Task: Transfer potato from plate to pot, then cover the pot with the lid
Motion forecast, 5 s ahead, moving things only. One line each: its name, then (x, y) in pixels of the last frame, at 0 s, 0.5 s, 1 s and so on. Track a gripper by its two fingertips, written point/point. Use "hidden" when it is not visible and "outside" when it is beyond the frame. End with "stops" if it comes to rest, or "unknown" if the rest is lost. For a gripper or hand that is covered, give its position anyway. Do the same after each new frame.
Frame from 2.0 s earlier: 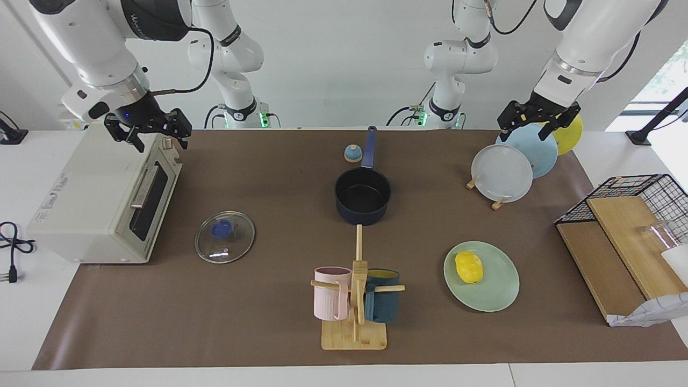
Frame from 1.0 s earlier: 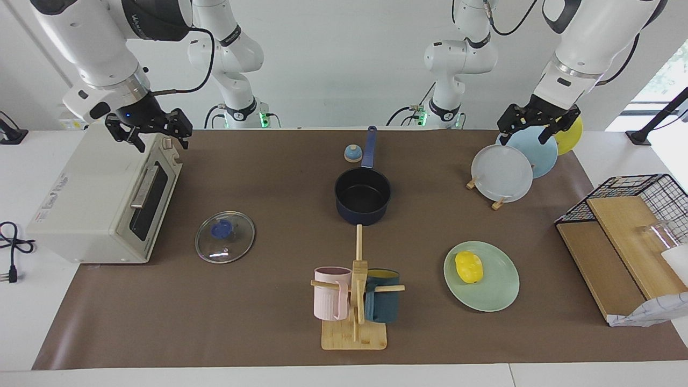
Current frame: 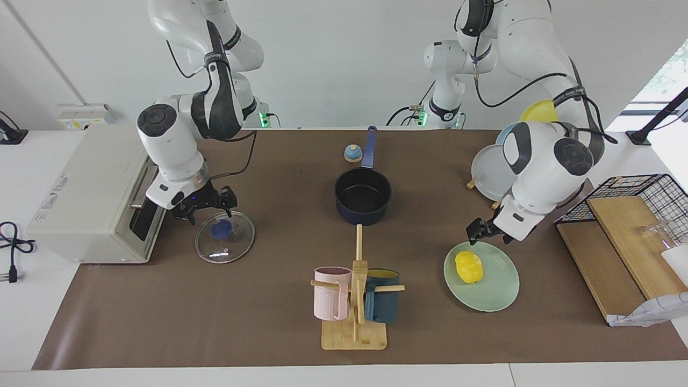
yellow potato: (469, 267) (469, 268) (470, 269) (470, 270) (471, 271) (472, 266) (453, 231) (388, 183) (370, 189) (365, 194) (362, 196)
glass lid with blue knob: (225, 236) (225, 236) (225, 236) (225, 236) (225, 236) (222, 225) (209, 194) (205, 170) (212, 169) stops
robot's left gripper: (473, 243)/(505, 241) (458, 264)/(489, 262) (459, 267)/(489, 266) (459, 270)/(489, 268) (458, 270)/(488, 268) (462, 271)/(483, 270) (458, 219)/(480, 216) (367, 183)/(386, 181) (359, 191)/(378, 190) (354, 197)/(372, 195) (351, 198)/(370, 197)
robot's right gripper: (195, 222)/(228, 216) (203, 238)/(235, 231) (206, 237)/(236, 230) (210, 237)/(234, 232) (212, 237)/(233, 232) (209, 226)/(232, 220) (188, 188)/(214, 181) (188, 168)/(214, 161) (197, 167)/(223, 161) stops

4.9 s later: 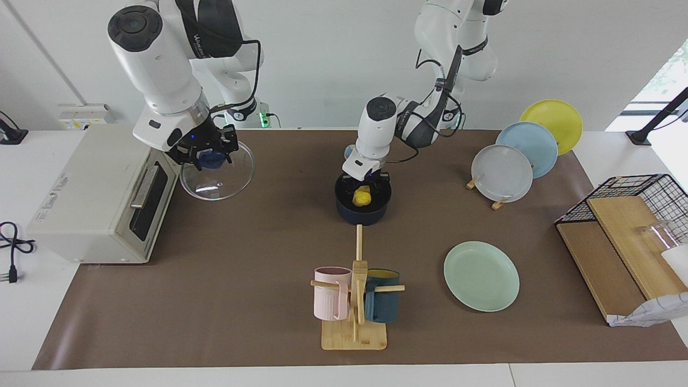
glass lid with blue knob: (216, 170) (219, 169) (235, 170) (307, 181) (356, 185) (360, 191) stops
robot's left gripper: (351, 198)/(370, 197) (348, 196)/(372, 195) (397, 187)/(429, 184) (504, 168)/(539, 166) (511, 148)/(547, 147) (512, 140)/(548, 139) stops
robot's right gripper: (201, 168)/(228, 161) (204, 168)/(231, 161) (213, 167)/(240, 161) (295, 178)/(320, 174) (348, 180)/(370, 178) (350, 185)/(371, 183) (352, 183)/(372, 181) (353, 184)/(373, 181) stops

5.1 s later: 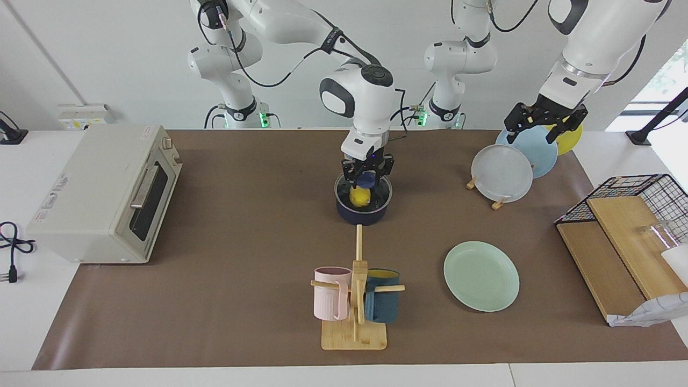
robot's right gripper: (355, 188)/(375, 185) (349, 189)/(377, 186) (335, 190)/(367, 188) (267, 174)/(305, 174) (199, 151)/(241, 151) (181, 140)/(221, 143) (176, 139)/(214, 140) (170, 146)/(208, 147) (159, 146)/(197, 149) stops

